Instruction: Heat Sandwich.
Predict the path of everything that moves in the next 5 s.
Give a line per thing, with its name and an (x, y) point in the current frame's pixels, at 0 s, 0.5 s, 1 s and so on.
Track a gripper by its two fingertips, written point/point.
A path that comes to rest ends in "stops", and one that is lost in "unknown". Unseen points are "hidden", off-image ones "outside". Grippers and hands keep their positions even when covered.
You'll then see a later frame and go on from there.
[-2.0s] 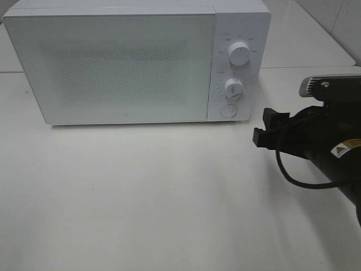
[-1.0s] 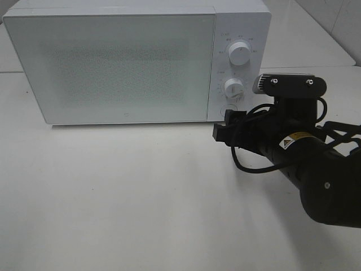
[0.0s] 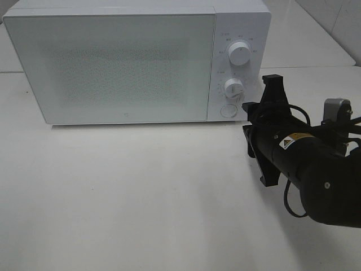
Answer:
white microwave door: (116, 69) (116, 69) (116, 69) (116, 69) (116, 69) (116, 69) (116, 69) (112, 74) (96, 100) (74, 123) (63, 132)
black robot gripper: (245, 105)/(245, 109) (247, 119)/(247, 123) (245, 121)/(246, 125) (239, 115)/(239, 119) (234, 112)/(235, 116) (230, 110)/(231, 113) (227, 109)/(228, 113) stops

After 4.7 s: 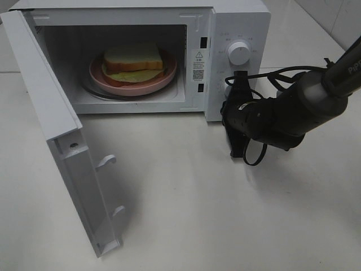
black robot gripper: (226, 107)/(226, 111) (225, 106)/(226, 110) (225, 105)/(226, 109) (227, 116)/(229, 119) (238, 137)/(241, 141) (257, 162)/(264, 167) (253, 175)/(257, 168) (252, 189)/(257, 157) (235, 173)/(241, 137) (215, 148)/(219, 114) (192, 126)/(196, 94)

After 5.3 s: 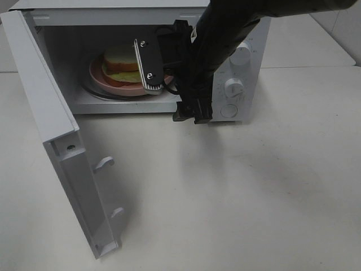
pink plate with sandwich: (133, 71) (133, 71) (133, 71) (133, 71) (135, 71) (139, 71) (139, 73) (137, 81) (135, 83) (131, 84) (137, 90)
black robot gripper: (174, 118)/(177, 86) (151, 108)/(156, 78) (142, 107)/(148, 75) (141, 105)/(146, 75) (141, 100)/(145, 78) (143, 93)/(145, 85) (143, 93)/(144, 88) (147, 99)/(148, 94) (148, 100)/(149, 95) (149, 100)/(150, 95) (157, 105)/(158, 100)

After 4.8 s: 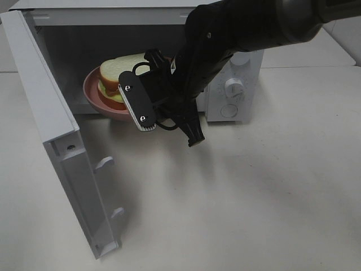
pink plate with sandwich: (134, 88) (142, 93) (166, 100) (192, 108) (226, 111) (272, 106) (319, 102) (353, 107) (356, 112) (357, 133) hidden
black robot gripper: (152, 103)/(153, 98) (164, 108)/(166, 103) (193, 117)/(196, 111) (224, 127)/(227, 120) (260, 132)/(263, 125) (304, 130)/(307, 123) (348, 128)/(350, 121) outside outside outside (359, 158)/(360, 151)

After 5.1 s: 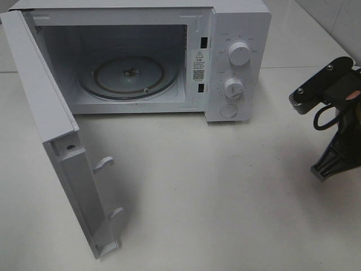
black robot gripper: (359, 158)/(360, 151) (351, 164)/(355, 157) (343, 171)/(347, 166) (332, 181)/(338, 176) (328, 185)/(338, 177) (319, 185)/(341, 172) (305, 181)/(346, 163) (311, 174)/(349, 160) (322, 175)/(355, 168) outside outside

